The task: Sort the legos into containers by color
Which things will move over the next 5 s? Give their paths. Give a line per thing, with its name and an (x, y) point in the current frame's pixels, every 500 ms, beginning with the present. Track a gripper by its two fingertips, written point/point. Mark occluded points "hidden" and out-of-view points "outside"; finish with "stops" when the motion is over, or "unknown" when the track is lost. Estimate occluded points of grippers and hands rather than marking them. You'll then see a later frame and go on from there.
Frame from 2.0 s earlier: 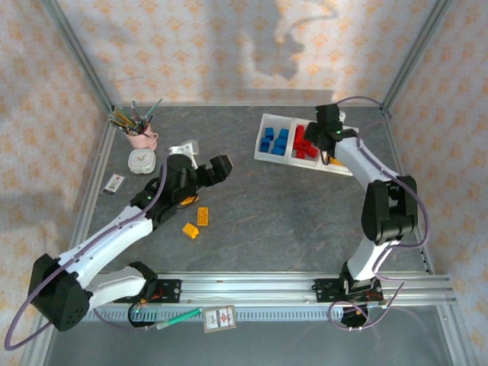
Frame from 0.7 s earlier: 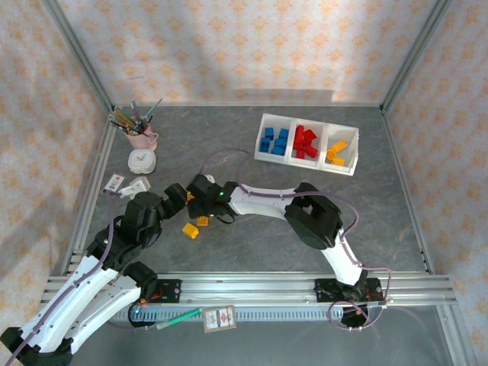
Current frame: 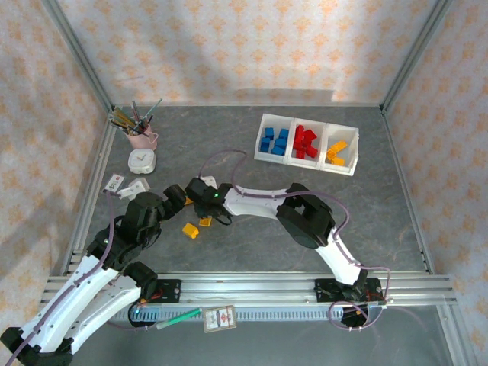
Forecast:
long yellow lego brick: (207, 217) (220, 215) (269, 183) (335, 151) hidden hidden (342, 153) stops
robot's left gripper: (155, 205)/(178, 189) (162, 201)/(184, 186) (190, 187)/(212, 176) (224, 174)/(247, 167) (224, 171)/(247, 165) (193, 180)/(215, 171) (165, 198)/(187, 185) (155, 203)/(177, 187) (153, 204)/(175, 188) (156, 203)/(178, 188) (181, 194)/(204, 182)
robot's right gripper: (203, 209)/(211, 207) (213, 212)/(219, 211) (273, 168)/(279, 170) (348, 138)/(354, 142) (333, 131)/(349, 138) (260, 159)/(281, 159) (199, 199)/(219, 188) (187, 205)/(204, 192) (186, 197)/(197, 189) (196, 197)/(201, 193) (260, 158)/(268, 158)

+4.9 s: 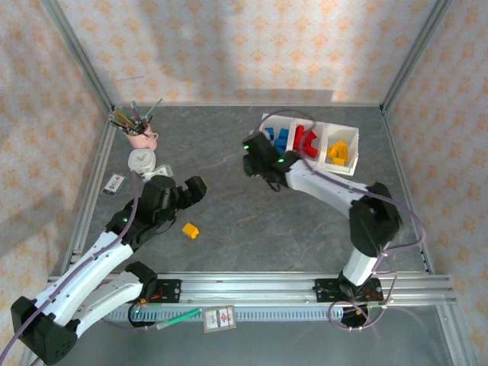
small yellow lego brick: (191, 230) (191, 230) (191, 230) (191, 230) (191, 230) hidden hidden hidden hidden hidden (335, 152)
robot's left gripper: (178, 195)/(200, 183) (217, 184)/(240, 177) (227, 178)/(250, 172) (210, 174)/(233, 167) (169, 195)/(191, 182) (151, 208)/(173, 191) (149, 208)/(171, 190) (167, 192)/(189, 178) (208, 171)/(231, 164) (216, 163)/(238, 158) (133, 167)/(157, 152)
robot's right gripper: (249, 163)/(257, 162) (331, 143)/(337, 146) (333, 138)/(347, 145) (277, 146)/(297, 149) (206, 212)/(228, 205) (185, 234)/(203, 223) (189, 229)/(194, 226) (230, 193)/(237, 192) (337, 150)/(343, 154) (335, 138)/(350, 146) (349, 163)/(373, 176)

